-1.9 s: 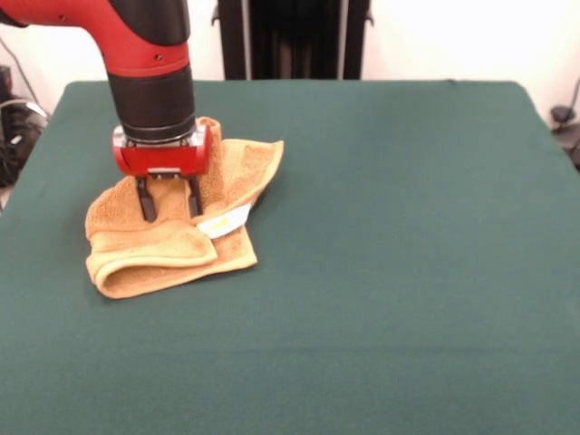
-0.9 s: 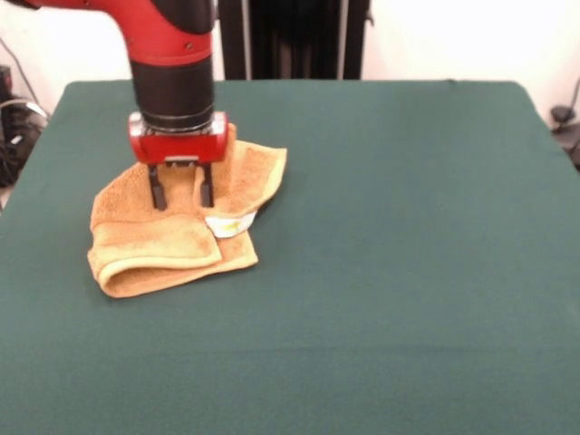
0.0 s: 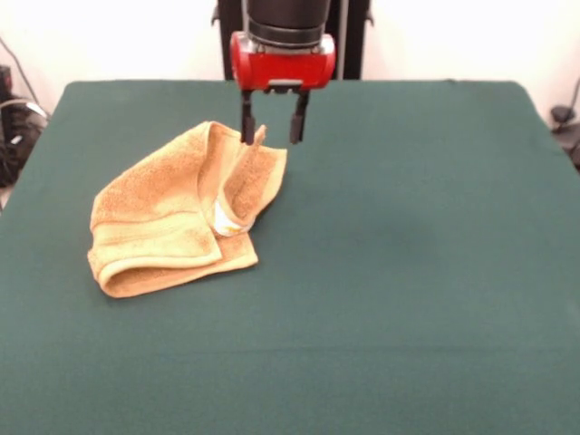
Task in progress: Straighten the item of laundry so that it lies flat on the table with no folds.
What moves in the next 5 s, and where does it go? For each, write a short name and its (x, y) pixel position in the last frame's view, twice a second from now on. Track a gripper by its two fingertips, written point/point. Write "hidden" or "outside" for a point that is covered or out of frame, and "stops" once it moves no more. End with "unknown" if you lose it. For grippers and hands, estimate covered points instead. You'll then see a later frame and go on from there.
gripper: (293, 140)/(258, 141) (266, 156)/(232, 155) (259, 157)/(225, 156) (256, 156)/(223, 155) (258, 156)/(224, 154) (271, 157)/(237, 156) (281, 159)/(247, 158) (276, 166)/(243, 165) (259, 174)/(226, 173) (251, 178)/(218, 176) (250, 180)/(217, 178)

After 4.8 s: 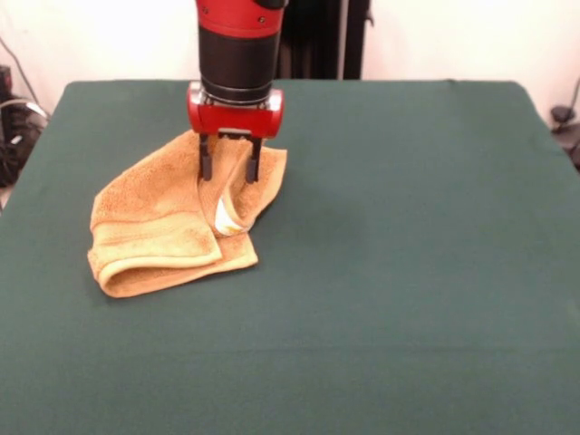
gripper: (250, 179)/(217, 177) (253, 180)/(220, 178) (260, 181)/(227, 179) (261, 190)/(227, 187) (257, 203)/(223, 200) (249, 204)/(215, 200) (253, 188)/(220, 185) (264, 188)/(233, 185) (264, 193)/(233, 189) (263, 191)/(232, 188) (259, 185)/(229, 181)

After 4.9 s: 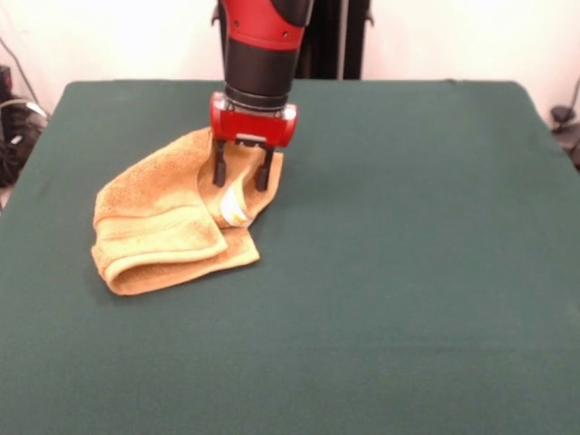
orange towel: (186, 208) (187, 206) (187, 205) (187, 204) (188, 200) (188, 192) (187, 186) (184, 186) (183, 177) stops
gripper: (259, 187)/(229, 183) (262, 177)/(232, 173) (250, 172)/(243, 171) (244, 170)/(244, 170) (245, 164)/(245, 164) (240, 131)/(240, 131) (231, 113)/(231, 113) (220, 111)/(220, 111) (195, 100)/(195, 100) (177, 95)/(177, 95) (184, 99)/(184, 99)

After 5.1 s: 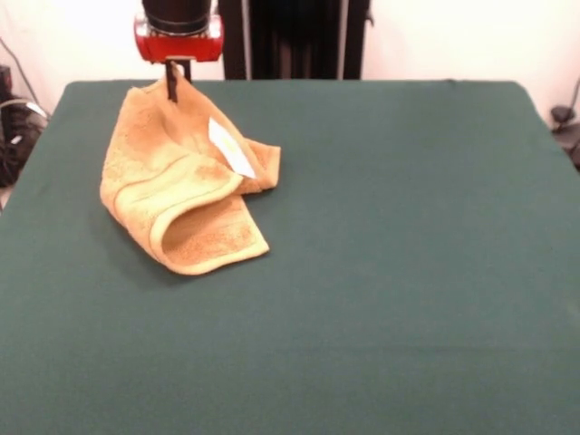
orange towel: (181, 176) (171, 165) (161, 147) (160, 145) (160, 144) (153, 134) (152, 130) (152, 131) (154, 132) stops
gripper: (186, 100)/(186, 100) (150, 86)/(150, 86) (118, 68)/(118, 68) (120, 71)/(120, 71) (127, 77)/(127, 77) (108, 67)/(108, 67) (102, 65)/(102, 65) (102, 68)/(102, 68) (109, 74)/(109, 74) (123, 79)/(123, 79) (122, 78)/(122, 78)

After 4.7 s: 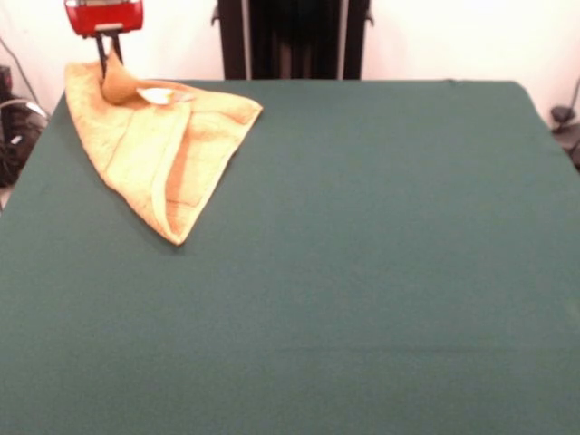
gripper: (123, 79)/(123, 79) (121, 78)/(121, 78) (121, 78)/(121, 78) (121, 78)/(121, 78) (114, 77)/(114, 77) (110, 75)/(110, 75) (115, 81)/(115, 81) (119, 90)/(119, 90) (122, 99)/(122, 99) stops

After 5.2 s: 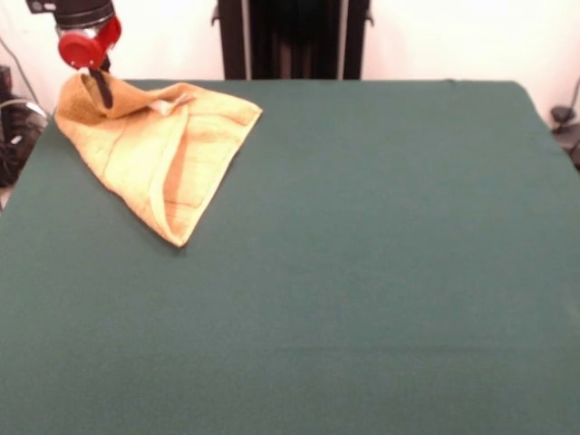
orange towel: (154, 140) (153, 140) (151, 138) (149, 135) (148, 134) (148, 134) (148, 133) (148, 133) (146, 129) (150, 118) (161, 104)
gripper: (120, 102)/(120, 102) (111, 98)/(111, 98) (102, 93)/(102, 93) (87, 86)/(87, 86) (85, 85)/(85, 85) (82, 84)/(82, 84) (86, 79)/(86, 79) (89, 77)/(89, 77) (87, 65)/(87, 65) (109, 36)/(109, 36) (133, 19)/(133, 19)

